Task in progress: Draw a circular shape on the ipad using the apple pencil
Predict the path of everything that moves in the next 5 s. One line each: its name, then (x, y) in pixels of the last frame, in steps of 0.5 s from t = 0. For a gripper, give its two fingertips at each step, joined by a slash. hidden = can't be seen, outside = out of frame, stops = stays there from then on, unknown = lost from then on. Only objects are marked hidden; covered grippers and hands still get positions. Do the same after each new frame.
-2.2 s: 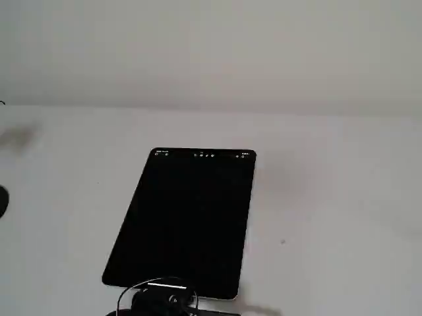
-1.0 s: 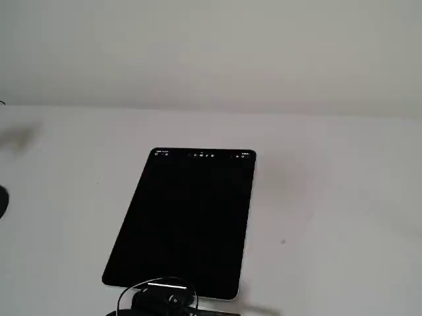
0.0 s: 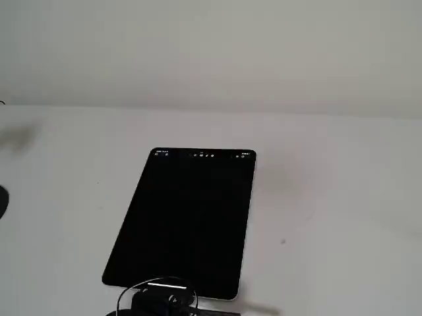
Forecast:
white Apple Pencil: hidden hidden (175, 177) (194, 162) (197, 161) (197, 163) (196, 165) (196, 167) (195, 169) (195, 167) (192, 165)
black robot gripper: outside outside (174, 207)/(165, 205) (195, 186)/(186, 185) (200, 184)/(191, 183) (201, 186)/(192, 185) (202, 188)/(192, 188) (202, 190)/(193, 190) (203, 192)/(194, 192) (203, 190)/(194, 190) (200, 187)/(191, 188)

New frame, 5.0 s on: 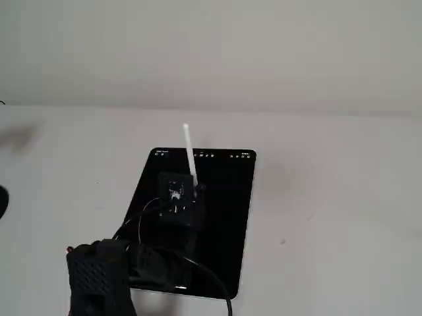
white Apple Pencil: (192, 165) (208, 159) (219, 164) (212, 217) (213, 262) (210, 282) stops
black robot gripper: (200, 187)/(191, 188) (191, 167)/(184, 170) (180, 158)/(175, 164) (165, 199)/(161, 206) (170, 244)/(166, 251) (170, 266)/(166, 272) stops

